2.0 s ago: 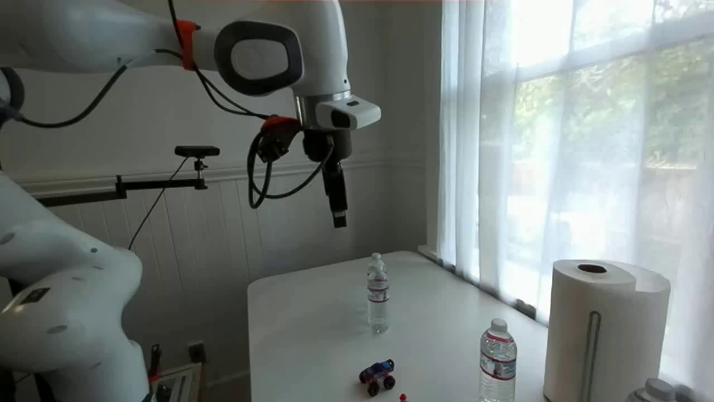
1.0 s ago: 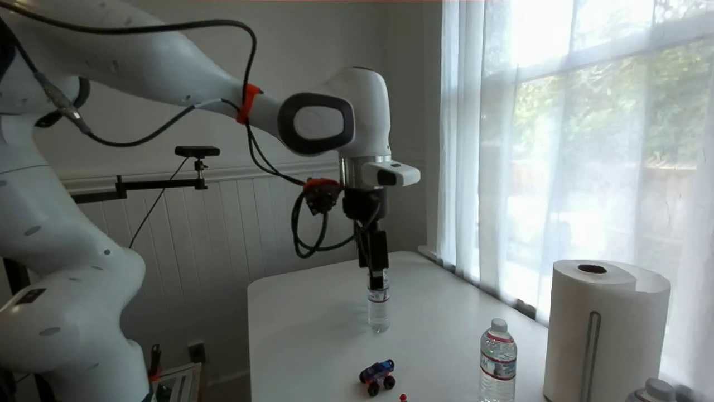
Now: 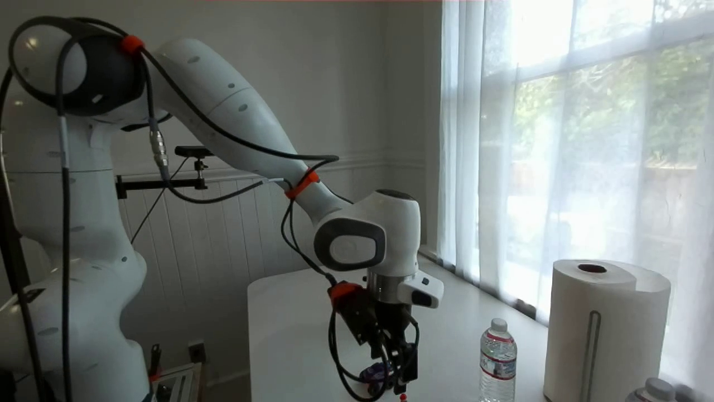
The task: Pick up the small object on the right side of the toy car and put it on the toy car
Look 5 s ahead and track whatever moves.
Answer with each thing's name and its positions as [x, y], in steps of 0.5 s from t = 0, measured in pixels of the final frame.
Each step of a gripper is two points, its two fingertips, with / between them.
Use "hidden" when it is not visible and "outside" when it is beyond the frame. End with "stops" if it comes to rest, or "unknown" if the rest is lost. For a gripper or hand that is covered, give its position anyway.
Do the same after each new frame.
small red toy figure: [403, 399] hidden hidden [403, 399] [403, 399] [403, 399] hidden hidden [399, 377] [391, 362] [389, 361]
gripper: [399, 391]/[377, 360] [401, 400]/[379, 367] [406, 400]/[381, 369] outside/[385, 381] outside/[390, 385] outside/[396, 390] [408, 401]/[403, 397] [408, 393]/[404, 390] [403, 371]/[399, 368] [394, 356]/[391, 353] [388, 354]/[385, 350]

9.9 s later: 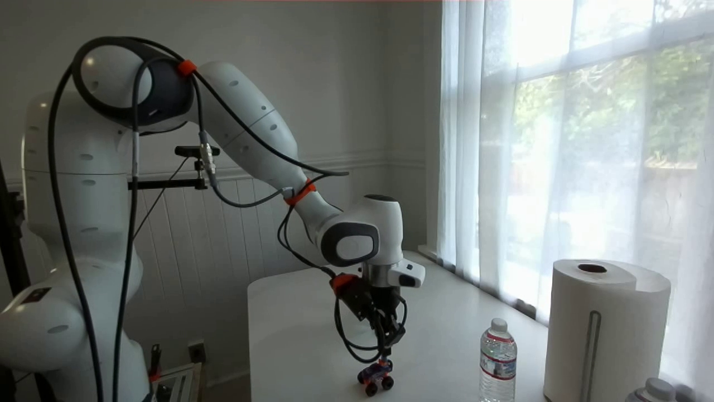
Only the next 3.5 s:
gripper: [386, 354]/[383, 351] [386, 354]/[383, 351] [386, 354]/[384, 351] [387, 354]/[384, 351] [386, 356]/[384, 352] [387, 357]/[383, 351] [393, 362]/[378, 343] [400, 346]/[380, 325]

